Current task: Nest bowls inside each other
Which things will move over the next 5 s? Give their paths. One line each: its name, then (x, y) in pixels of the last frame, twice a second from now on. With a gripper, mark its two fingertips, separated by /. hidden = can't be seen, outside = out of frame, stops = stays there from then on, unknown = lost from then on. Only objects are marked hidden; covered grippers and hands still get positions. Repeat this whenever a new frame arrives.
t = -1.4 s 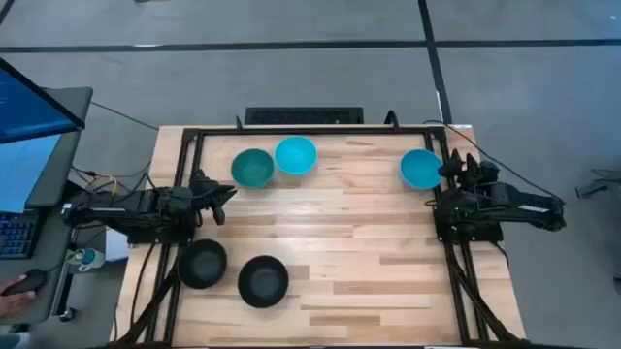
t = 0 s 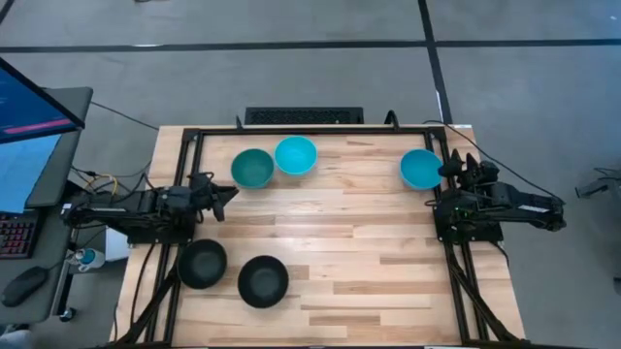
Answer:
robot's left gripper: (238, 189)/(240, 191) (233, 166)/(233, 166) (238, 164)/(239, 164) (242, 166)/(242, 166) (241, 164)/(242, 165) (246, 173)/(247, 174) (248, 176)/(249, 177) (248, 176)/(248, 177) (252, 188)/(253, 192) stops
robot's right gripper: (455, 150)/(468, 154) (454, 150)/(467, 154) (447, 151)/(463, 152) (450, 149)/(469, 152) (450, 150)/(468, 152) (412, 163)/(427, 159) (410, 156)/(423, 155) (402, 155)/(413, 156) (404, 166)/(417, 159) (402, 169)/(415, 165) (392, 173)/(405, 169)

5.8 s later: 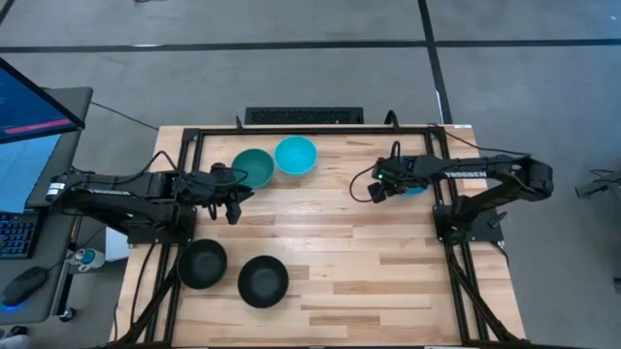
blue bowl: (409, 176) (366, 199) (342, 215) (340, 220) (335, 224) stops
dark green bowl: (252, 169) (252, 169) (252, 169) (252, 169) (252, 169) (252, 169) (252, 169) (252, 169) (258, 166) (269, 166) (311, 188)
robot's left gripper: (253, 189)/(255, 192) (252, 190)/(254, 193) (252, 190)/(254, 194) (250, 194)/(252, 199) (241, 202)/(242, 207) (247, 187)/(248, 198) (259, 176)/(261, 188) (257, 181)/(258, 192) (257, 187)/(257, 187) (273, 186)/(273, 186) (305, 217)/(305, 217)
robot's right gripper: (386, 188)/(389, 187) (345, 206)/(346, 205) (319, 236)/(321, 235) (303, 238)/(317, 232) (318, 205)/(334, 198) (343, 173)/(361, 165) (365, 149)/(384, 140) (388, 144)/(407, 138) (391, 144)/(410, 138) (409, 137)/(429, 132) (426, 147)/(446, 145)

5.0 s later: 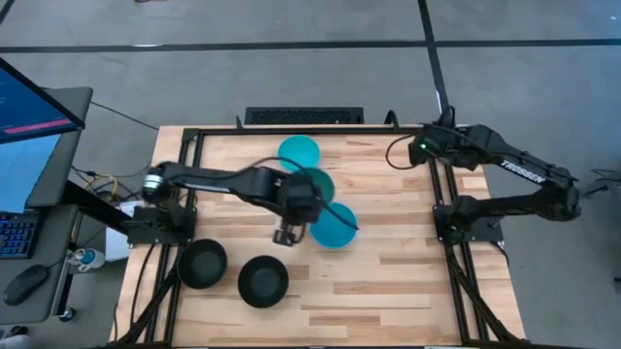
dark green bowl: (311, 188) (337, 215) (338, 224) stops
robot's left gripper: (305, 217)/(305, 217) (332, 244)/(332, 244) (335, 249)/(335, 250) (335, 244)/(335, 249) (326, 223)/(325, 236) (317, 175)/(317, 178) (313, 172)/(313, 179) (314, 168)/(316, 177) (300, 166)/(302, 175) (297, 169)/(298, 180) (297, 169)/(298, 174)
robot's right gripper: (426, 147)/(446, 145) (434, 151)/(452, 148) stops

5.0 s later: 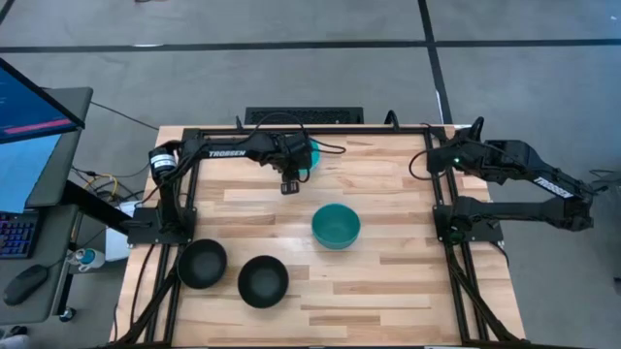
turquoise bowl: (299, 154) (295, 153) (298, 152) (309, 172) (322, 196) (327, 206) stops
robot's left gripper: (297, 169)/(298, 174) (295, 176)/(295, 178) (302, 172)/(302, 173) (305, 186)/(305, 186) (321, 214)/(321, 214) (331, 242)/(331, 242) (327, 242)/(327, 242) (326, 235)/(326, 235) (324, 235)/(324, 237) (330, 229)/(330, 229) (326, 233)/(326, 233)
robot's right gripper: (436, 152)/(455, 150) (434, 154)/(452, 152) (434, 155)/(452, 153) (436, 155)/(455, 152) (441, 158)/(460, 154) (443, 160)/(462, 157) (448, 160)/(466, 157) (442, 158)/(460, 154) stops

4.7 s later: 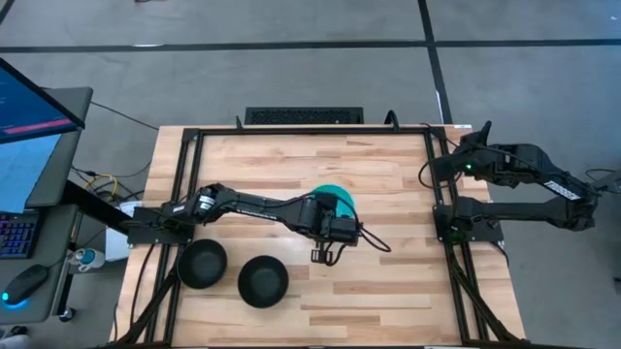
black bowl: (202, 264) (202, 264) (202, 264) (202, 264) (202, 264) (202, 264) (202, 264) (202, 264) (210, 263) (221, 262) (237, 254)
black bowl: (263, 281) (263, 281) (263, 281) (263, 281) (263, 281) (263, 281) (263, 281) (263, 281) (268, 282) (274, 284) (282, 286)
robot's left gripper: (331, 229)/(331, 229) (328, 229)/(327, 231) (314, 228)/(314, 238) (352, 224)/(354, 234) (350, 199)/(351, 205) (224, 210)/(226, 214) (194, 221)/(196, 227) (203, 227)/(205, 236) (199, 237)/(201, 250) (206, 241)/(207, 247) (233, 231)/(233, 231)
robot's right gripper: (442, 159)/(460, 154) (444, 160)/(462, 155) (444, 160)/(462, 155) (443, 161)/(462, 156) (446, 163)/(464, 159) (444, 163)/(462, 159) (426, 159)/(444, 155) (425, 159)/(444, 156) (420, 160)/(438, 156) stops

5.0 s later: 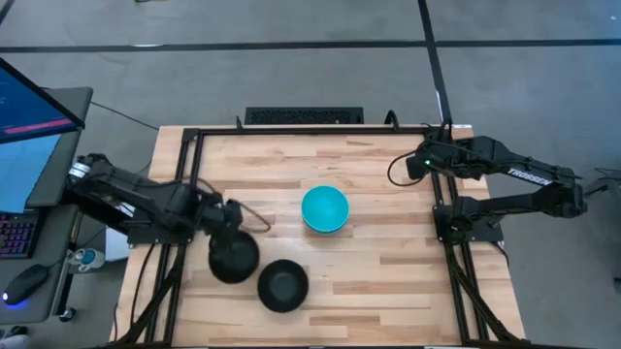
black bowl: (234, 257) (287, 219) (317, 204) (320, 208) (319, 211) stops
robot's left gripper: (231, 233)/(231, 233) (286, 201)/(286, 201) (317, 183)/(317, 183) (319, 189)/(319, 189) (314, 193)/(314, 193) (314, 186)/(314, 197) (288, 219)/(290, 227) (269, 247)/(271, 257) (269, 259)/(272, 270) (272, 263)/(275, 273) (273, 265)/(274, 266)
robot's right gripper: (420, 160)/(438, 155) (420, 162)/(439, 157) (431, 166)/(449, 161) stops

